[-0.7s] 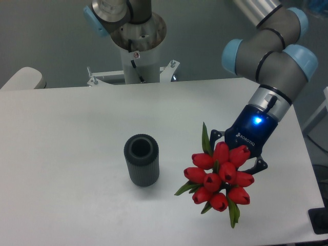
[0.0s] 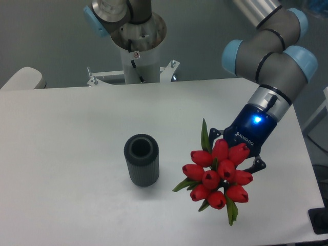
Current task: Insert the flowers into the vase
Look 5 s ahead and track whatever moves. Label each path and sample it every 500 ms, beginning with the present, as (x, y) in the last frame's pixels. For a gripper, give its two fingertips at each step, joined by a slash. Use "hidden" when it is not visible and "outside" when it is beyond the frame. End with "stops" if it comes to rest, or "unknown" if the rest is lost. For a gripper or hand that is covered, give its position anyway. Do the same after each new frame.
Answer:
red tulip bouquet: (217, 174) (199, 154) (181, 134) (160, 111) (144, 102) (141, 104) (137, 105) (134, 109) (134, 116) (138, 122) (143, 128)
gripper: (219, 187)/(208, 179) (202, 183)/(191, 174) (180, 157)/(169, 146) (156, 129)/(146, 118) (141, 124)/(132, 113) (139, 127)/(130, 116) (135, 125)/(126, 115) (130, 129)/(122, 119) (132, 135)/(124, 125) (136, 139)/(128, 130) (141, 144)/(133, 135)

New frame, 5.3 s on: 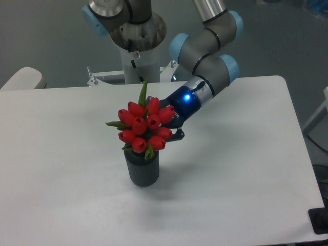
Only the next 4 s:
red tulip bouquet: (145, 130) (146, 135) (145, 139) (142, 140) (135, 142) stops
gripper: (142, 144)/(134, 135) (144, 149)/(136, 140) (152, 154)/(135, 134) (158, 157)/(135, 132) (156, 155)/(133, 131) (157, 154)/(135, 131) (174, 154)/(150, 133) (214, 156)/(185, 138) (274, 175)/(239, 159)

